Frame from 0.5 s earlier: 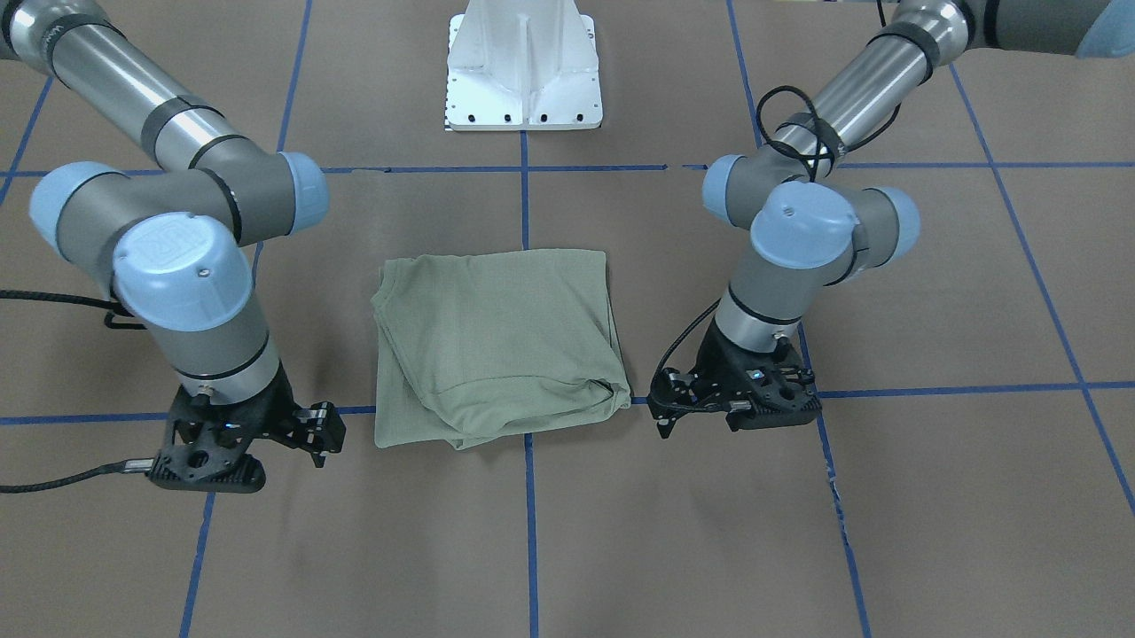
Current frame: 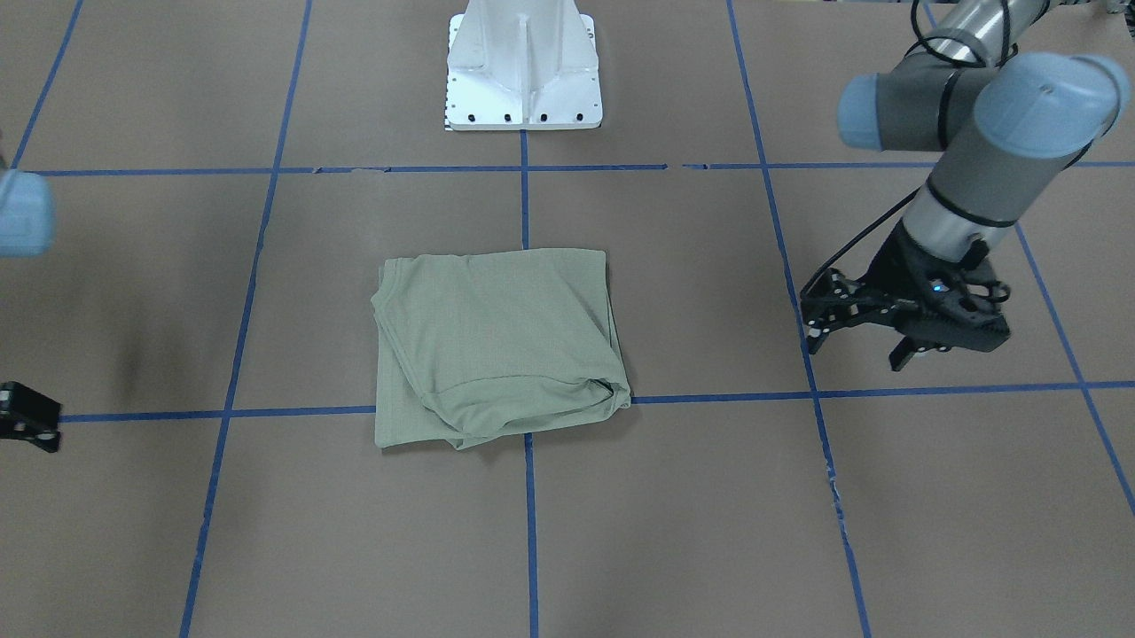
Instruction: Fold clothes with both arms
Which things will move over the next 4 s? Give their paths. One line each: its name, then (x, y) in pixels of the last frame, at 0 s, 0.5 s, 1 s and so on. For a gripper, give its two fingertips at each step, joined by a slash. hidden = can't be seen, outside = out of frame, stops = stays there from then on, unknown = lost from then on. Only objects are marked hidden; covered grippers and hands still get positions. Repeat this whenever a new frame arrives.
robot's left gripper: (883, 371)/(807, 355) (1104, 302)/(1018, 278) outside outside stops
robot's right gripper: (67, 449)/outside outside outside outside outside outside outside stops

